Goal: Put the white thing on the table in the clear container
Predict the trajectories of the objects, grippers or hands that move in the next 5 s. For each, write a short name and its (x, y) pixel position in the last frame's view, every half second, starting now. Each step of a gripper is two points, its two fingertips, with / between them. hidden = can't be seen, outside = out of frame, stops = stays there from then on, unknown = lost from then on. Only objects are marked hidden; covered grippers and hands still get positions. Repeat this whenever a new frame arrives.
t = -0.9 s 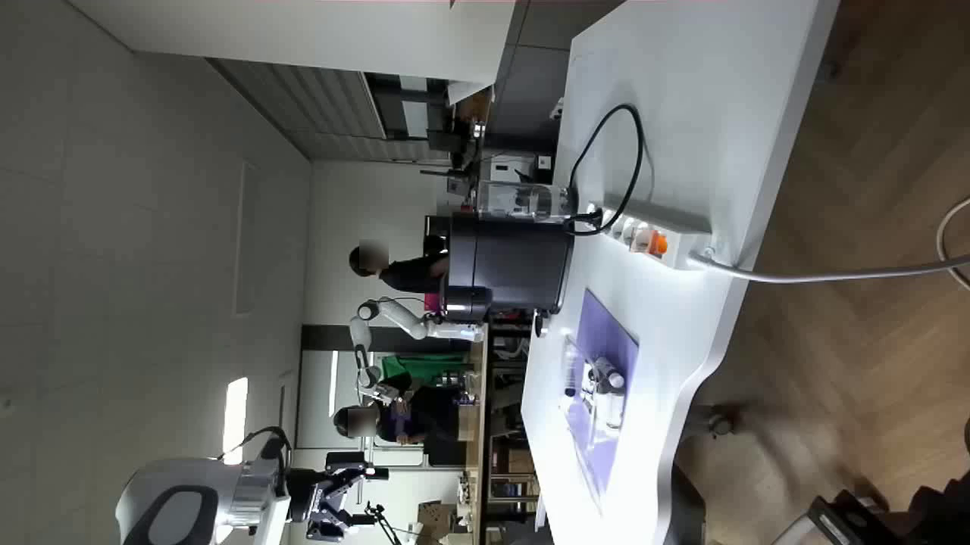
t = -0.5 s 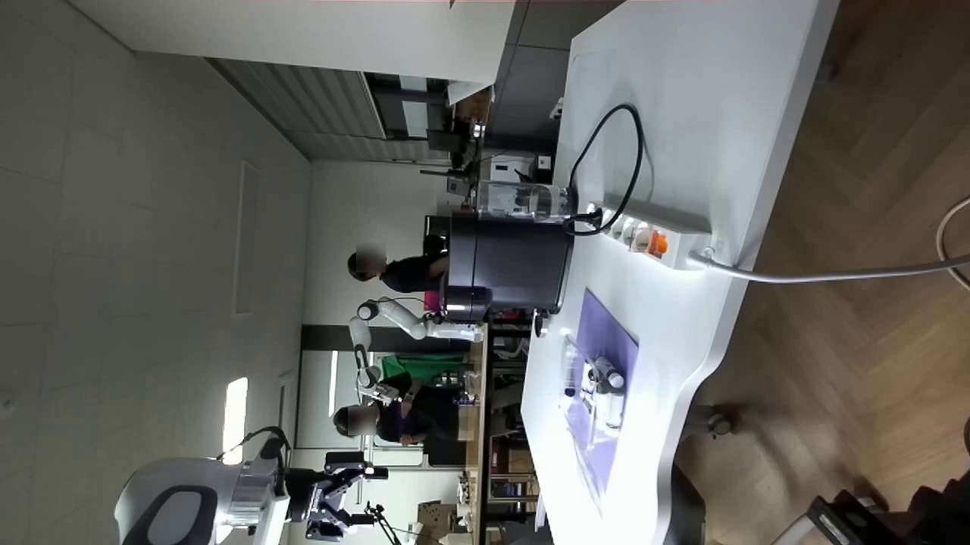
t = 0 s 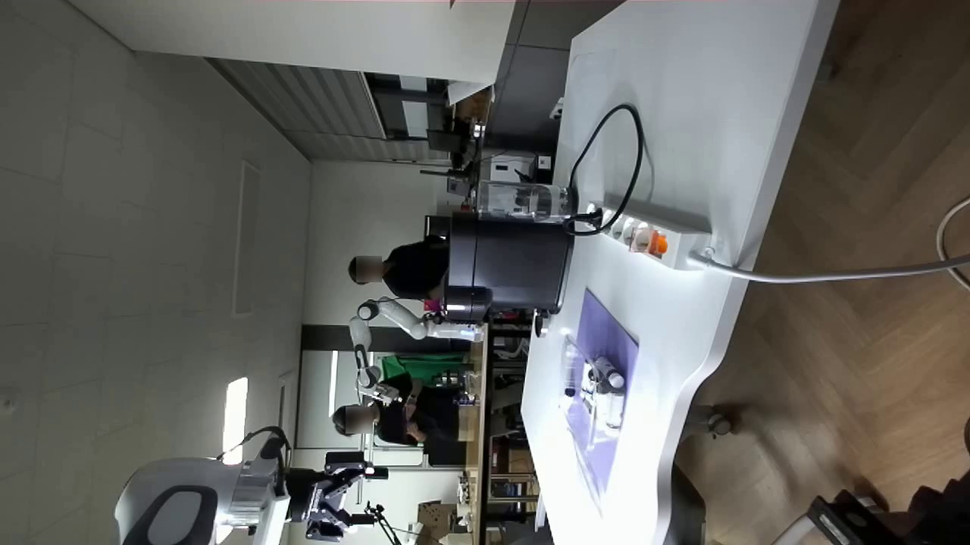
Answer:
small white and black object: (568, 397) (568, 397) (568, 397) (568, 397) (568, 397) (568, 397) (568, 397) (568, 397) (568, 397) (567, 394) (536, 386)
gripper: (386, 473)/(374, 517) (396, 469)/(383, 514) (440, 411)/(437, 460) (477, 388)/(484, 432) (471, 387)/(477, 431) (476, 386)/(484, 427) (495, 375)/(509, 407) (526, 375)/(539, 406) (557, 382)/(567, 410) (561, 390)/(565, 401) (540, 386)/(542, 395)

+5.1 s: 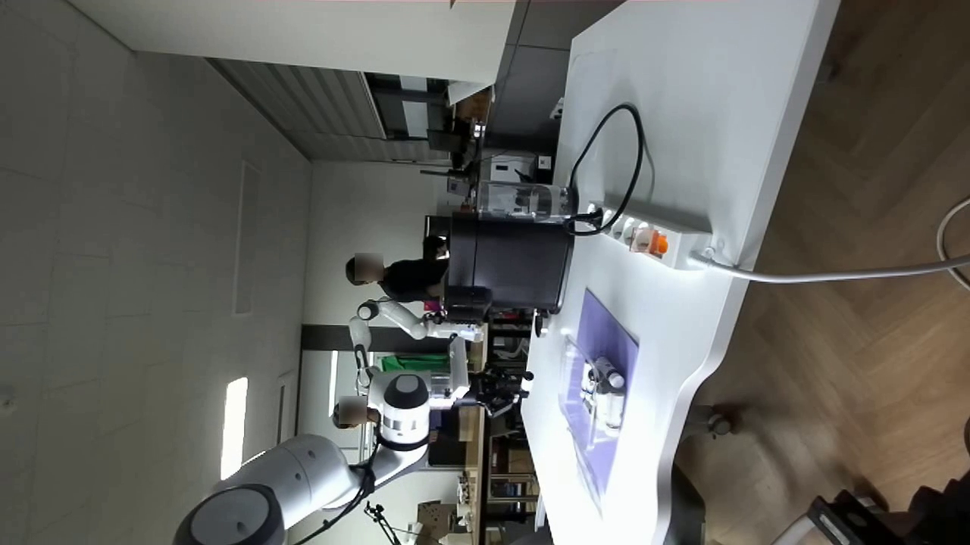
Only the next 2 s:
small white and black object: (526, 383) (520, 381) (513, 379) (546, 376) (578, 402)
gripper: (526, 383)/(528, 392) (490, 376)/(491, 387) (507, 371)/(508, 384) (540, 369)/(542, 383) (535, 371)/(540, 403)

